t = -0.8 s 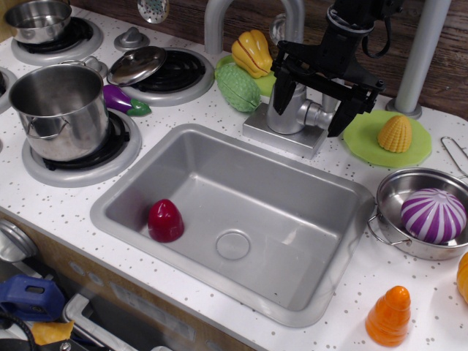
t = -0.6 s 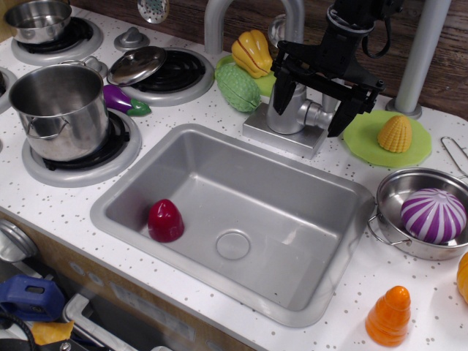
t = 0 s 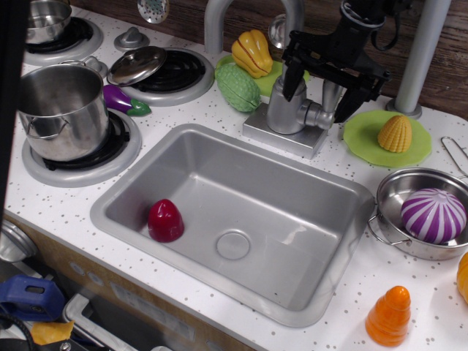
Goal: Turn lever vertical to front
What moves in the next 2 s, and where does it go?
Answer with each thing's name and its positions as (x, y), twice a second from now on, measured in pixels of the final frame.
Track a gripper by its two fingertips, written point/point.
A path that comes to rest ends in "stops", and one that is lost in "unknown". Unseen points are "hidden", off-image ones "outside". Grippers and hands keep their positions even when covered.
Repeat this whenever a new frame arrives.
silver faucet lever: (328, 100) (328, 100) (328, 100) (327, 102) (322, 108)
black robot gripper: (287, 100)/(337, 123) (302, 89)/(350, 114) (313, 83)/(354, 105) (316, 89)/(342, 102) (307, 102)/(336, 113)

